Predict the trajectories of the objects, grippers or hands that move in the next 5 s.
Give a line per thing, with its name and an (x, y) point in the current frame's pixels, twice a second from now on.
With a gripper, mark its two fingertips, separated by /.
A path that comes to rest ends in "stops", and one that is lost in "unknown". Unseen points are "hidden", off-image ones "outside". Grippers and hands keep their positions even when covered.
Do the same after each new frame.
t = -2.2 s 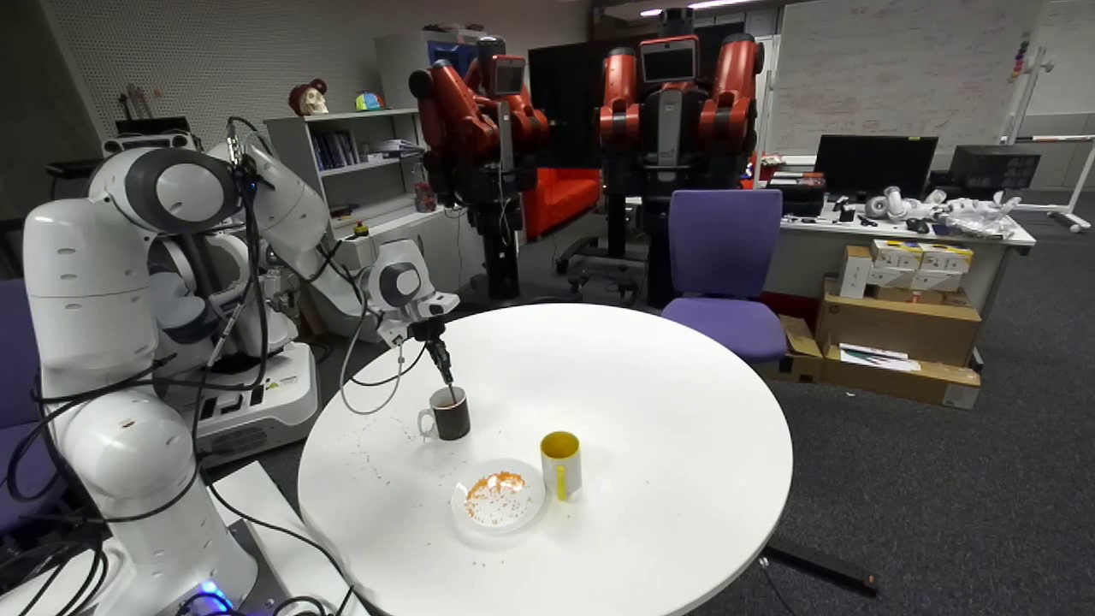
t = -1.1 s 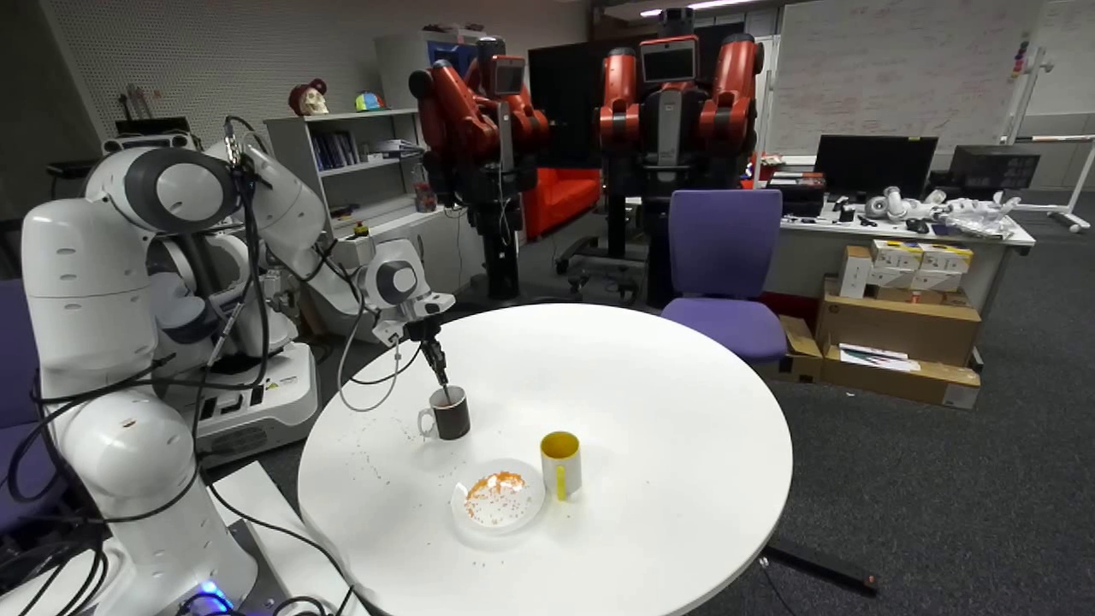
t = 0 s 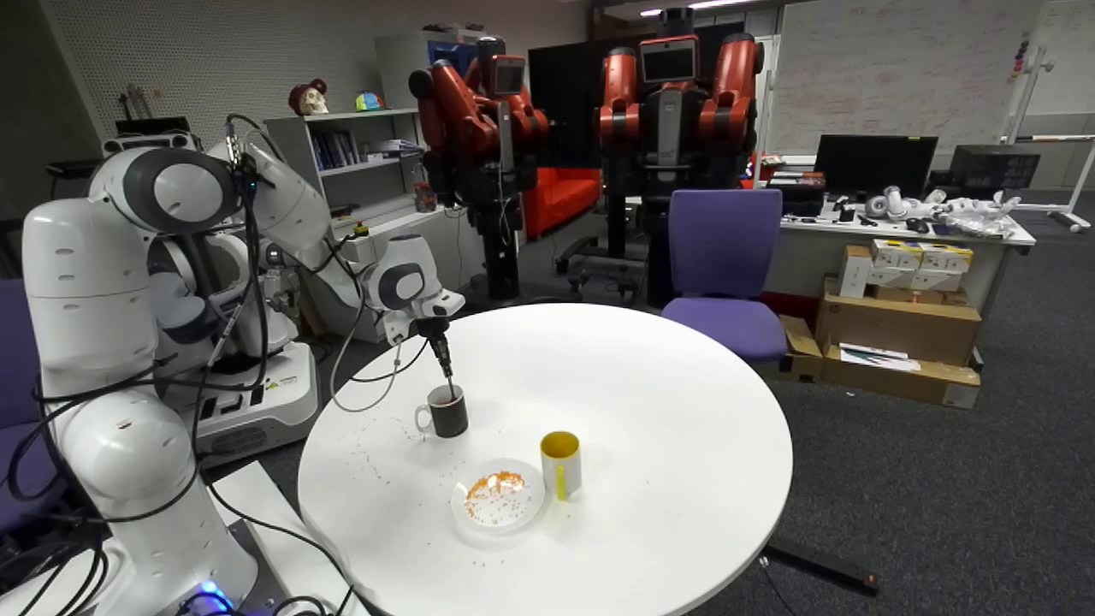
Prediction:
metal spoon: (452, 388) (448, 395) (441, 395) (445, 392) (448, 383) (447, 375) (445, 366) (442, 363) (438, 361) (440, 363) (443, 383)
gripper: (450, 375)/(450, 375) (445, 382)/(445, 382) (439, 381)/(439, 381) (443, 378)/(443, 377) (446, 369)/(446, 369) (446, 363)/(446, 362) (445, 354)/(445, 353) (444, 339)/(444, 338) (438, 346)/(438, 346) stops

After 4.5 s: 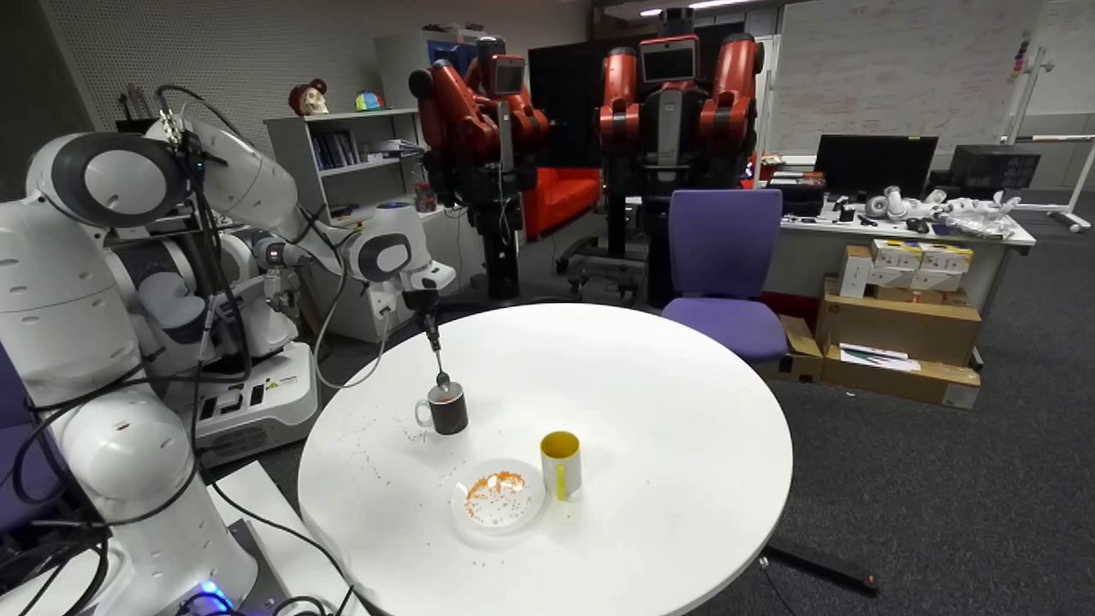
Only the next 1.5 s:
metal spoon: (440, 363) (443, 385) (445, 395) (445, 395)
gripper: (439, 350)/(438, 349) (441, 355)/(436, 344) (444, 351)/(437, 334) (428, 338)/(422, 325)

